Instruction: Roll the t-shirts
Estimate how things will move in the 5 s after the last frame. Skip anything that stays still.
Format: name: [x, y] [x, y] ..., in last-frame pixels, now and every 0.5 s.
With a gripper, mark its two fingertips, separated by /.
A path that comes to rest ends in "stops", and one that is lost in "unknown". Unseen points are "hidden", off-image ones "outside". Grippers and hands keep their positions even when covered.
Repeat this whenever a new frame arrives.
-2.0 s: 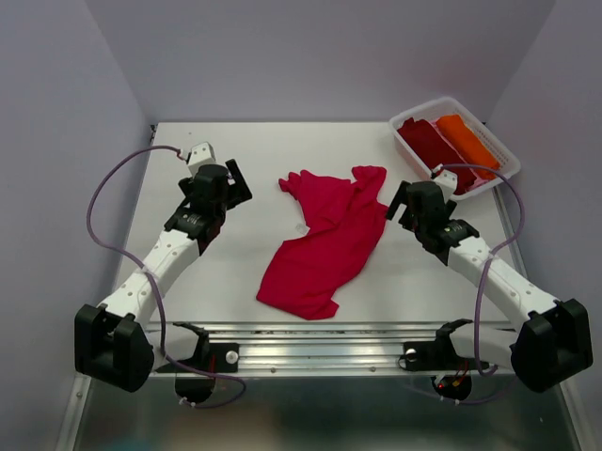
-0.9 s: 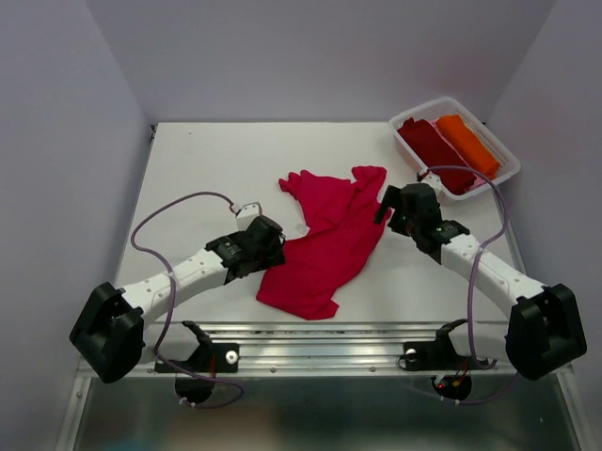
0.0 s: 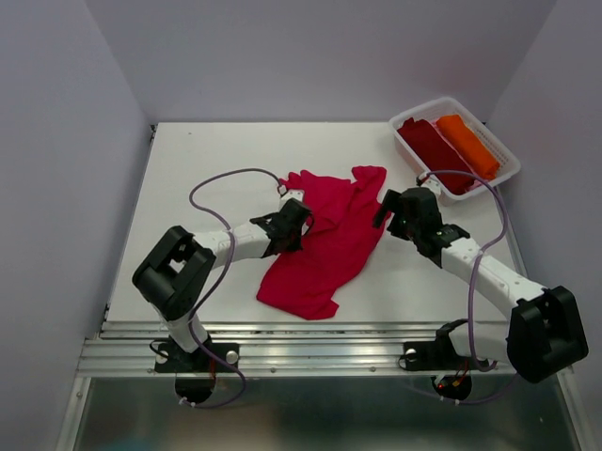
crimson t-shirt: [326, 240] [314, 222] [307, 209] [312, 214] [314, 219] [314, 219] [314, 219] [314, 219] [333, 216] [325, 224] [325, 224]
robot's left gripper: [292, 242]/[292, 242] [261, 152]/[261, 152] [364, 227]/[370, 229] [288, 160]/[302, 158] [244, 185]/[260, 178] [248, 190]/[262, 184] [250, 191]/[265, 184] [253, 185]/[271, 179] [262, 188]/[280, 184] [267, 188]/[284, 184] [286, 168]/[304, 166]
robot's right gripper: [375, 216]/[402, 227] [380, 212]/[406, 224] [420, 210]/[444, 229] [389, 220]/[417, 231] [320, 181]/[339, 183] [324, 179]/[330, 180] [318, 180]/[327, 180] [326, 182]/[326, 182] [373, 177]/[373, 177] [394, 248]/[394, 248] [393, 249]/[393, 249]

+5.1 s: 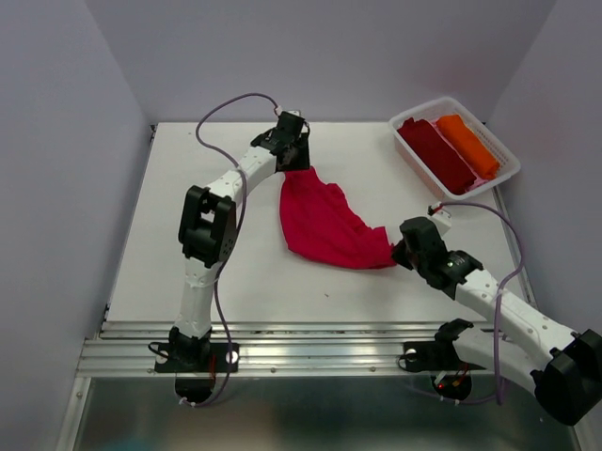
crimson t-shirt: [325, 224] [325, 224] [319, 200] [319, 123] [312, 187] [313, 198] [313, 198] [313, 198] [313, 199] [312, 200] [313, 195]
robot's left gripper: [288, 168]/[304, 167] [295, 181]/[295, 181] [274, 142]/[274, 142] [217, 51]/[217, 51] [226, 219]/[246, 212] [217, 201]/[220, 200] [212, 218]/[229, 207] [224, 216]/[224, 216] [233, 258]/[245, 251] [225, 235]/[245, 224] [232, 239]/[243, 233]
robot's right gripper: [394, 249]/[394, 249] [394, 247]/[394, 247] [376, 203]/[376, 203] [404, 64]/[404, 64] [390, 213]/[403, 219] [389, 212]/[402, 219] [381, 222]/[395, 228] [383, 225]/[396, 232] [386, 231]/[399, 238] [381, 238]/[395, 246] [384, 240]/[398, 249]

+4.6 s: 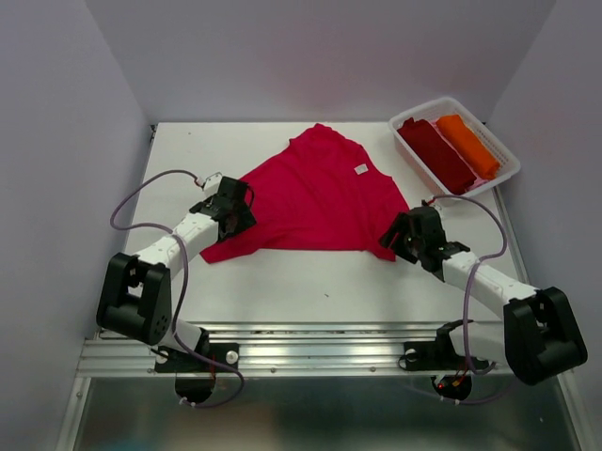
crimson t-shirt: [312, 200] [313, 193] [314, 186] [314, 179] [314, 188] [313, 197] [313, 201] stops
robot's left gripper: [227, 233]/[246, 223] [237, 238]/[240, 237] [240, 228]/[240, 228] [231, 173]/[231, 173] [209, 201]/[226, 193] [234, 209]/[239, 207] [235, 217]/[246, 213] [236, 210]/[245, 207] [241, 210]/[243, 209] [240, 206]/[240, 206] [260, 249]/[260, 249]
robot's right gripper: [379, 239]/[395, 248] [386, 241]/[401, 251] [384, 254]/[385, 255] [394, 211]/[394, 211] [391, 265]/[404, 276] [396, 243]/[410, 253] [393, 242]/[408, 252] [392, 242]/[406, 253] [392, 243]/[406, 253] [392, 242]/[407, 252] [398, 230]/[414, 241]

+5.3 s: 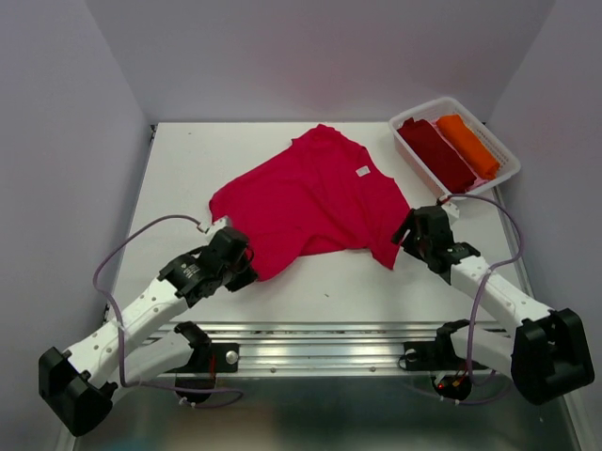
robot's left gripper: [257, 276]/[257, 276] [243, 280]/[265, 270] [231, 232]/[236, 229] [244, 228]/[248, 225] [246, 186]/[250, 184] [214, 167]/[230, 156] [205, 247]/[225, 232] [206, 262]/[222, 244] [214, 255]/[222, 246] [220, 237]/[220, 237] [224, 233]/[224, 233]
robot's right gripper: [395, 234]/[414, 246] [389, 210]/[408, 220] [368, 197]/[389, 205] [366, 199]/[386, 208] [378, 214]/[396, 229] [393, 200]/[412, 214] [393, 227]/[414, 241] [383, 231]/[403, 244] [382, 230]/[402, 244] [388, 221]/[409, 231] [390, 245]/[411, 255]

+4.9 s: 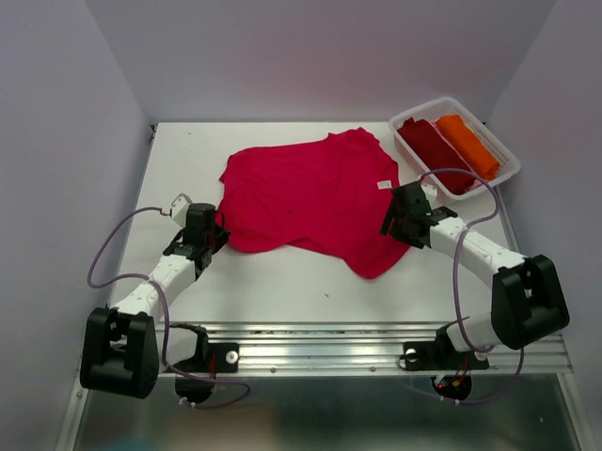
crimson t-shirt: [317, 198] [318, 199] [319, 200] [321, 201] [321, 202] [322, 202] [320, 191] [319, 179] [327, 188] [345, 229] [334, 236]
robot's left gripper: [223, 233]/[223, 233] [226, 234]/[226, 234] [225, 232]/[225, 232] [225, 232]/[225, 232] [225, 231]/[225, 231] [224, 234]/[224, 234] [224, 232]/[224, 232] [205, 149]/[205, 149] [142, 107]/[142, 107] [143, 129]/[143, 129] [199, 164]/[199, 164]
robot's right gripper: [387, 232]/[408, 240] [389, 251]/[405, 263] [396, 254]/[396, 254] [401, 270]/[404, 272] [394, 269]/[407, 289] [397, 270]/[397, 270] [406, 255]/[406, 255] [447, 146]/[447, 146] [522, 84]/[522, 84] [584, 84]/[584, 84] [412, 97]/[412, 97]

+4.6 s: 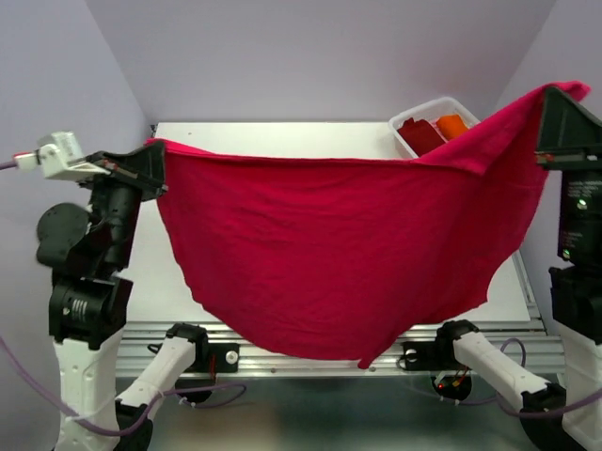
crimson t-shirt: [348, 237] [330, 235] [313, 234] [302, 229] [297, 222] [291, 216] [291, 218] [292, 224] [293, 229] stops
robot's left gripper: [161, 137]/[161, 137] [201, 168]/[201, 168] [181, 187]/[181, 187] [172, 165]/[172, 165] [179, 157]/[179, 157] [180, 150]/[180, 150] [183, 158]/[183, 158] [184, 166]/[184, 166] [185, 177]/[185, 177] [184, 184]/[184, 184] [185, 191]/[185, 191]
robot's right gripper: [551, 79]/[551, 79] [396, 111]/[396, 111] [362, 125]/[362, 125] [354, 110]/[354, 110] [365, 107]/[365, 107] [368, 106]/[368, 106] [373, 131]/[373, 131] [372, 159]/[372, 159] [375, 176]/[375, 176] [374, 192]/[374, 192] [373, 204]/[373, 204]

